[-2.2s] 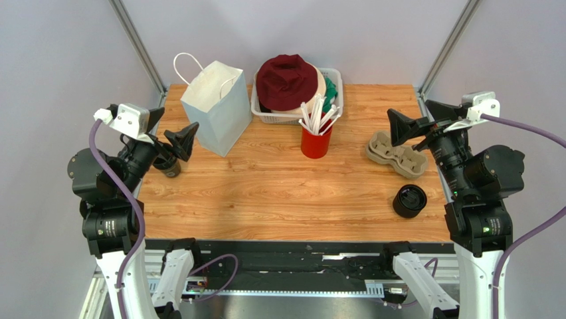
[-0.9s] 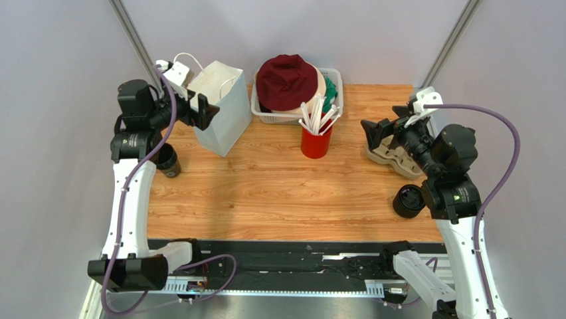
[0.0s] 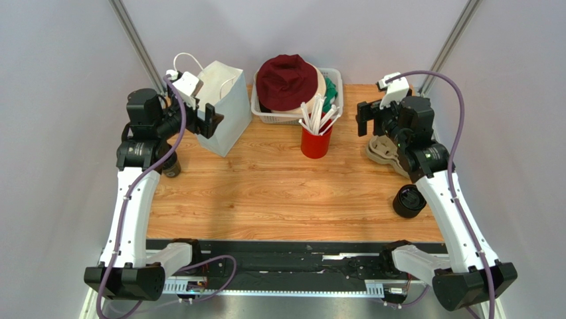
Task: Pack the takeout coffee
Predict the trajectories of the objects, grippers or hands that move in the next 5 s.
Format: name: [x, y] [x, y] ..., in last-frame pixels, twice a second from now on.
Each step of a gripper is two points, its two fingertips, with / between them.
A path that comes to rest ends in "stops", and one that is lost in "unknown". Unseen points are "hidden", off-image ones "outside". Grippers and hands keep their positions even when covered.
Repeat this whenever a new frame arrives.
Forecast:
brown pulp cup carrier: [396, 154] [396, 154] [396, 154] [396, 154] [395, 153] [394, 153] [391, 151] [390, 152] [389, 151] [388, 138] [387, 118]
brown pulp cup carrier: [396, 156] [396, 156] [396, 156] [396, 156] [395, 156] [394, 156] [391, 154] [390, 154] [389, 154] [388, 140] [387, 121]
robot's left gripper: [200, 101]/[223, 116] [194, 112]/[219, 129] [198, 115]/[222, 133] [199, 115]/[223, 133] [201, 116]/[224, 133] stops
robot's right gripper: [358, 116]/[386, 108] [392, 145]/[414, 150] [390, 154]/[407, 161] [390, 152]/[405, 159] [392, 148]/[405, 156] [392, 148]/[403, 153] [388, 144]/[398, 148] [385, 148]/[397, 151] [387, 150]/[395, 152] [386, 139]/[395, 141] [385, 114]/[393, 116]

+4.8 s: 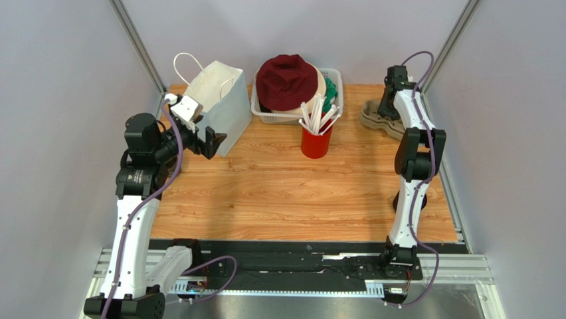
brown pulp cup carrier: [387, 118] [387, 117] [386, 117] [386, 117] [386, 117] [386, 117] [386, 117] [390, 109] [396, 93] stops
robot's left gripper: [203, 117]/[226, 134] [204, 117]/[226, 134] [204, 117]/[226, 134] [204, 117]/[226, 134] [204, 117]/[226, 133] [204, 117]/[226, 134] [204, 117]/[226, 134] [204, 117]/[226, 134] [201, 116]/[224, 132] [191, 96]/[215, 113] [203, 102]/[221, 116]
robot's right gripper: [385, 117]/[393, 119] [384, 114]/[393, 117] [383, 112]/[395, 115] [384, 112]/[395, 115] [383, 112]/[393, 114] [384, 113]/[394, 116] [386, 115]/[392, 116] [389, 110]/[393, 112] [395, 95]/[399, 96] [402, 91]/[408, 92] [402, 94]/[410, 94]

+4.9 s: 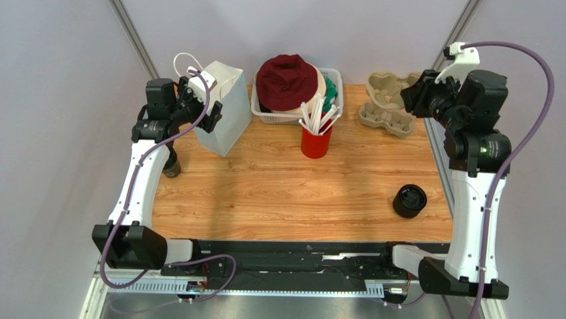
light blue paper bag: [217, 108] [218, 109] [227, 123] [252, 146] [269, 161] stops
brown pulp cup carrier: [398, 91] [393, 98] [387, 96] [368, 116] [353, 150] [348, 188] [348, 188] [348, 188] [339, 182] [333, 178] [333, 178]
robot's left gripper: [200, 100]/[221, 116] [212, 107]/[217, 111] [228, 116]/[229, 117] [249, 149]/[249, 149] [251, 154]/[254, 159] [250, 148]/[261, 166] [253, 149]/[262, 168] [242, 136]/[256, 161] [230, 136]/[246, 160] stops
robot's right gripper: [404, 91]/[411, 91] [395, 99]/[403, 98] [390, 95]/[398, 95] [374, 94]/[381, 92] [364, 94]/[372, 92] [355, 125]/[365, 122] [349, 168]/[362, 161] [342, 186]/[356, 176] [338, 183]/[351, 173] [334, 181]/[347, 170] [328, 184]/[342, 172]

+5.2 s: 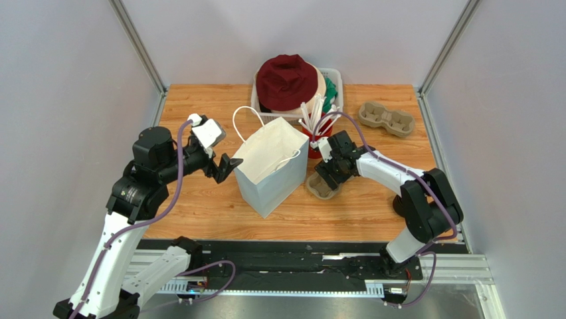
brown pulp cup carrier: [333, 178] [333, 178] [333, 178] [335, 167] [343, 135] [306, 117] [274, 116] [267, 141] [269, 147] stops
robot's left gripper: [226, 136]/[243, 159] [226, 137]/[243, 159] [226, 137]/[243, 159] [226, 137]/[243, 159] [208, 115]/[231, 141] [213, 110]/[236, 133] [201, 103]/[228, 121] [191, 102]/[220, 116] [214, 97]/[238, 113] [230, 96]/[250, 114] [237, 102]/[251, 115]
robot's right gripper: [330, 185]/[343, 174] [328, 185]/[340, 174] [328, 184]/[338, 175] [332, 179]/[338, 174] [345, 137]/[353, 131] [326, 97]/[336, 91] [269, 121]/[276, 115] [261, 146]/[266, 140] [265, 152]/[271, 146] [268, 148]/[275, 142] [270, 148]/[278, 142]

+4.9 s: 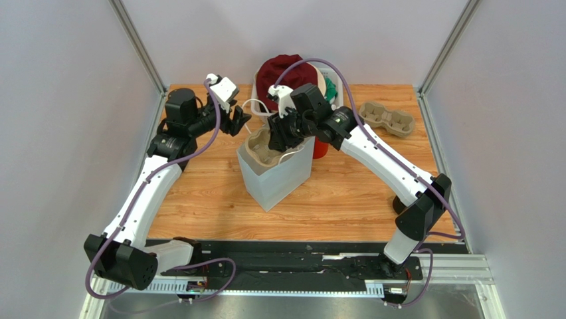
brown pulp cup carrier: [272, 146] [270, 148] [270, 148] [269, 147] [269, 145] [272, 148] [274, 152] [276, 156] [276, 159] [277, 161] [277, 163]
robot's left gripper: [236, 102]/[251, 115] [244, 108]/[249, 113] [244, 114]/[244, 114] [243, 125]/[243, 125] [243, 125]/[243, 125] [243, 126]/[243, 126] [243, 126]/[243, 126] [238, 118]/[238, 118] stops
robot's right gripper: [270, 146]/[278, 141] [269, 151]/[277, 145] [272, 148]/[280, 142] [270, 146]/[278, 141] [269, 145]/[277, 140] [275, 150]/[283, 144] [279, 151]/[287, 144] [283, 157]/[290, 149] [281, 159]/[288, 152] [282, 161]/[289, 154] [281, 165]/[288, 157]

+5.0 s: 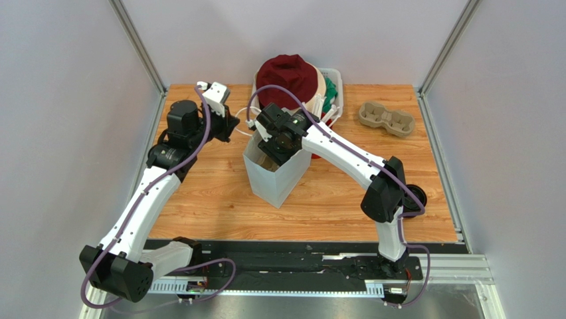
brown pulp cup carrier: [277, 163] [278, 167] [278, 167] [278, 167] [278, 167] [277, 173] [276, 177] [273, 174] [273, 174] [273, 174] hidden
robot's left gripper: [239, 120]/[239, 120] [239, 120]/[239, 120] [239, 120]/[239, 120] [239, 120]/[239, 120] [242, 120]/[242, 120] [243, 118]/[243, 118] [245, 116]/[245, 116] [246, 118]/[246, 118] [246, 117]/[246, 117] [246, 118]/[246, 118] [238, 93]/[238, 93]
robot's right gripper: [281, 165]/[288, 157] [279, 167]/[291, 154] [274, 160]/[288, 143] [291, 137]/[309, 112] [302, 163]/[312, 141] [306, 136]/[306, 136] [303, 140]/[307, 130] [305, 145]/[309, 133] [302, 151]/[306, 138] [293, 155]/[293, 155] [294, 129]/[294, 129]

